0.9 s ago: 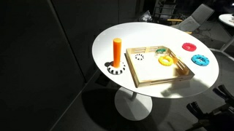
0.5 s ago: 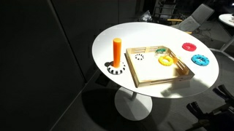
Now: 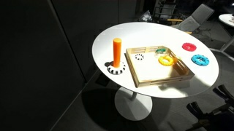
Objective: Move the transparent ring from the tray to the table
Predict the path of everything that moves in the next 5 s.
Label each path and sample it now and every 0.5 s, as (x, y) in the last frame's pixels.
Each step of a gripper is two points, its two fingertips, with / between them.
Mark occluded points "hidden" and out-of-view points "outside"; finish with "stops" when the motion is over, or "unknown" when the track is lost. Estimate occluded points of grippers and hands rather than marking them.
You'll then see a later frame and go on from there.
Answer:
gripper: outside (227, 17)/(211, 16) (207, 28)/(193, 30) (206, 30)/(192, 32) (196, 40)/(183, 43) (186, 44)/(174, 49) (178, 47)/(168, 51) (171, 48)/(162, 53) (164, 49)/(156, 55) (161, 51)/(153, 56) (163, 52)/(155, 57)

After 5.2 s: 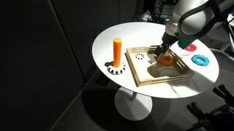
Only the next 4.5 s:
transparent ring: (163, 55) (162, 55) (161, 50) (162, 42) (175, 39) (188, 46) (194, 53) (190, 60) (190, 62) (189, 62)
gripper: (163, 53)/(156, 58) (161, 55)/(158, 58) (158, 51)/(156, 53) (159, 43)/(156, 44) (171, 39)/(168, 39) (185, 46)/(182, 47) (190, 54)/(187, 55) (193, 56)/(186, 59) (197, 58)/(186, 62) (205, 51)/(192, 56)

